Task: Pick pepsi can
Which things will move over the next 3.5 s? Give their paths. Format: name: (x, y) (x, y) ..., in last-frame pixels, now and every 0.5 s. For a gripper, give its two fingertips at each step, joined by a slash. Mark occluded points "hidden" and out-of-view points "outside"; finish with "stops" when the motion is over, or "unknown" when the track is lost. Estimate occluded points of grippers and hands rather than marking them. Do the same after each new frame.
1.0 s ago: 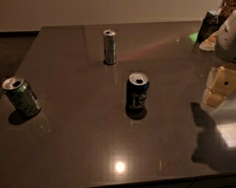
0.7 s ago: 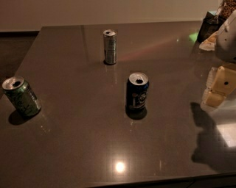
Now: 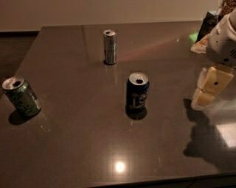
dark blue pepsi can: (137, 92) (137, 92) (137, 92) (137, 92) (137, 92) (136, 90) (136, 79) (137, 68)
robot gripper: (196, 107)/(192, 50) (174, 107)/(171, 55) (159, 108)/(157, 60) (148, 111)/(145, 65) (136, 110)/(134, 69) (131, 100)/(131, 74) (130, 87)/(131, 60) (130, 75)/(132, 48)

